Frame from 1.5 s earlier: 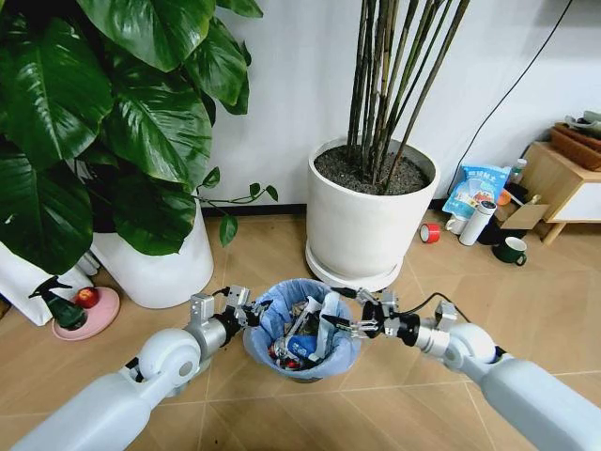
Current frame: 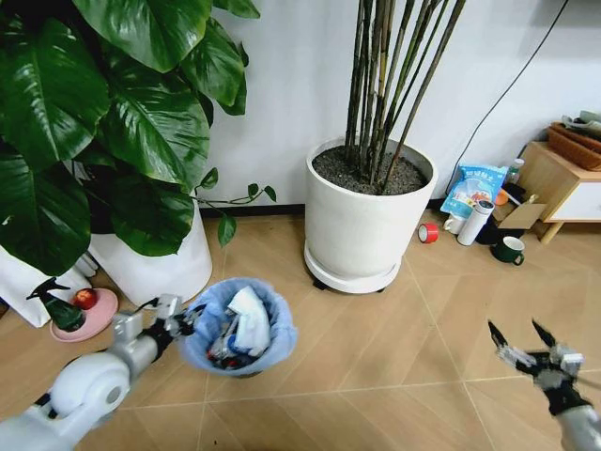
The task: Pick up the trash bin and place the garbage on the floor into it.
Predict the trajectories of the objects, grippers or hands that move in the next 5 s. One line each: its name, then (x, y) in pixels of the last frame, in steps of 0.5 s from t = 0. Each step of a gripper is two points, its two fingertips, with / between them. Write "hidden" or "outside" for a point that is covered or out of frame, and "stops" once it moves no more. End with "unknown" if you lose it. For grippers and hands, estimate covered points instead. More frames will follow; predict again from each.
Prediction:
trash bin with blue liner: (239, 328) (222, 334) (206, 340) (203, 341) (206, 339) (206, 337) (204, 334) (201, 332) (198, 330) (196, 329) (193, 328)
white face mask: (250, 320) (235, 325) (220, 330) (216, 329) (218, 327) (218, 325) (217, 323) (214, 321) (212, 319) (210, 318) (207, 317)
robot's left gripper: (207, 303)/(208, 303) (163, 321)/(163, 321) (155, 333)/(156, 333) (161, 325)/(161, 325) (163, 324)/(164, 324) (163, 322)/(164, 322) (163, 318)/(164, 318) (158, 316)/(158, 316) (157, 313)/(158, 313) (154, 312)/(155, 312) (149, 309)/(150, 309)
robot's right gripper: (528, 313)/(491, 317) (510, 341)/(474, 341) (499, 340)/(465, 339) (503, 343)/(470, 343) (503, 342)/(470, 342) (505, 345)/(471, 346) (505, 345)/(472, 346) (504, 347)/(470, 348) (501, 349)/(468, 350) (500, 351)/(466, 352) (504, 355)/(468, 357)

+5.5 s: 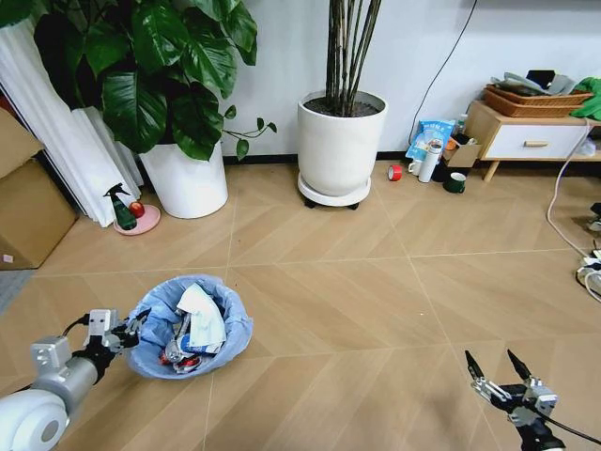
trash bin with blue liner: (190, 326) (188, 323) (187, 319) (187, 317) (186, 317) (186, 316) (183, 312) (178, 312) stops
white face mask: (204, 316) (202, 312) (201, 308) (200, 306) (199, 305) (199, 303) (196, 301) (191, 301) stops
robot's left gripper: (147, 311)/(147, 311) (150, 306)/(151, 306) (144, 306)/(145, 306) (143, 303)/(144, 303) (141, 303)/(142, 303) (141, 303)/(142, 303) (137, 300)/(138, 300) (131, 299)/(132, 299) stops

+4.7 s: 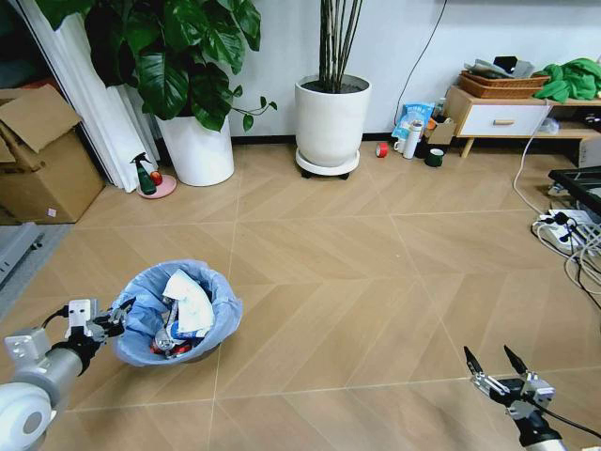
trash bin with blue liner: (177, 313) (177, 311) (176, 310) (176, 309) (177, 309) (175, 313) (159, 315) (152, 316) (146, 318) stops
white face mask: (191, 302) (190, 300) (189, 299) (188, 298) (190, 299) (187, 301) (171, 303) (162, 303) (154, 303) stops
robot's left gripper: (131, 300)/(131, 300) (132, 301)/(132, 301) (130, 299)/(131, 299) (129, 298)/(130, 298) (130, 298)/(131, 298) (128, 302)/(129, 301) (112, 306)/(113, 306) (112, 304)/(113, 303) (102, 311)/(109, 308) (68, 304)/(97, 294) (77, 288)/(117, 277)
robot's right gripper: (502, 348)/(468, 350) (502, 349)/(468, 351) (498, 348)/(465, 350) (497, 346)/(464, 348) (498, 346)/(465, 348) (500, 345)/(467, 348) (501, 344)/(467, 348) (506, 345)/(471, 349) (502, 342)/(468, 346) (502, 337)/(467, 340) (509, 330)/(472, 334)

